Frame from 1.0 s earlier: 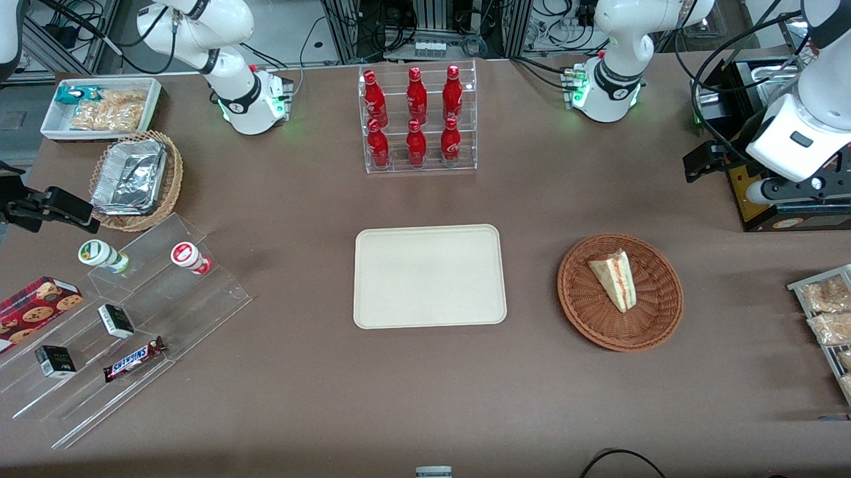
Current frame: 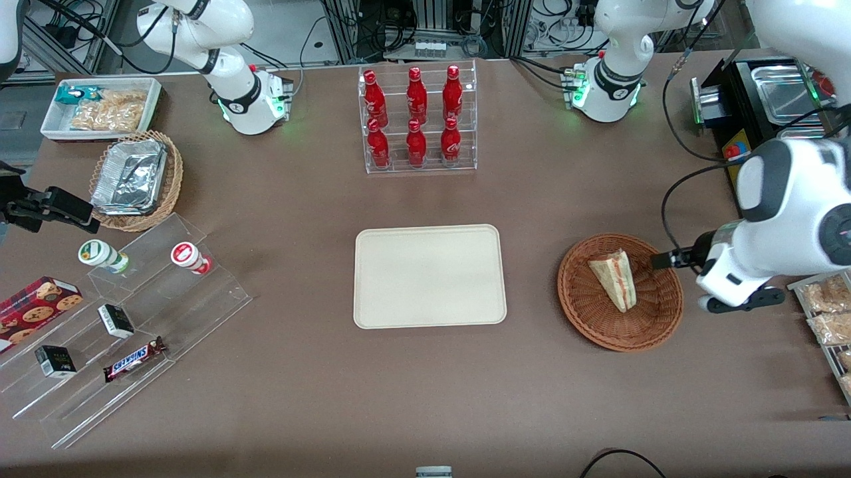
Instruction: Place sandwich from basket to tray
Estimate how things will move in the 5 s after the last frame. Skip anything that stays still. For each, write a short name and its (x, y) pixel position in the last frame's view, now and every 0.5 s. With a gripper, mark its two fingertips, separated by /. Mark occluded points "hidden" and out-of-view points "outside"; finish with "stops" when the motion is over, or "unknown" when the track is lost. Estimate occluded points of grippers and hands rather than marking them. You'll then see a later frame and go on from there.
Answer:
wedge sandwich: (614, 280) (614, 280) (614, 280) (613, 280) (607, 285) (566, 288) (475, 283) (446, 283) stops
gripper: (656, 260)/(698, 253) (624, 275)/(659, 260) (608, 278)/(640, 262) (598, 282)/(629, 267) (597, 279)/(612, 272) (575, 286)/(586, 282) (461, 263)/(467, 262) (441, 270)/(457, 270) (443, 288)/(481, 285) (508, 297)/(550, 289) (591, 277)/(638, 272)

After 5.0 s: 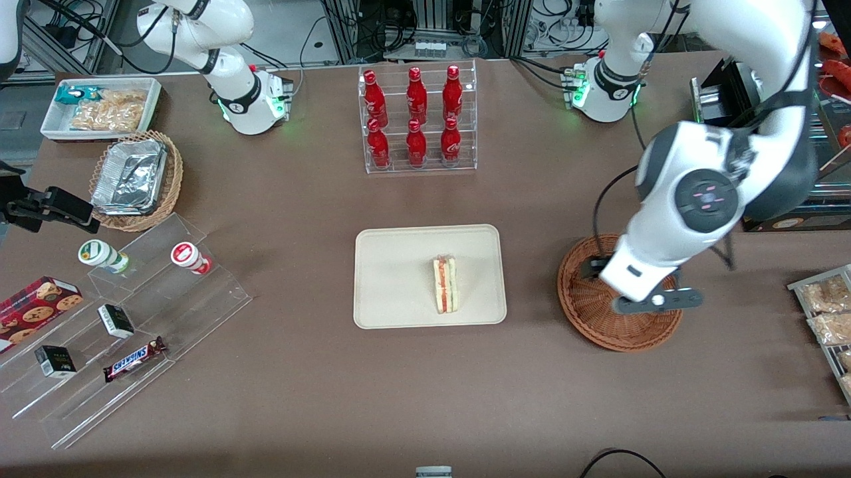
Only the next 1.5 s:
gripper: (595, 276)/(642, 271) (680, 216)/(734, 209) (691, 180)/(747, 173) (692, 181)/(748, 174)

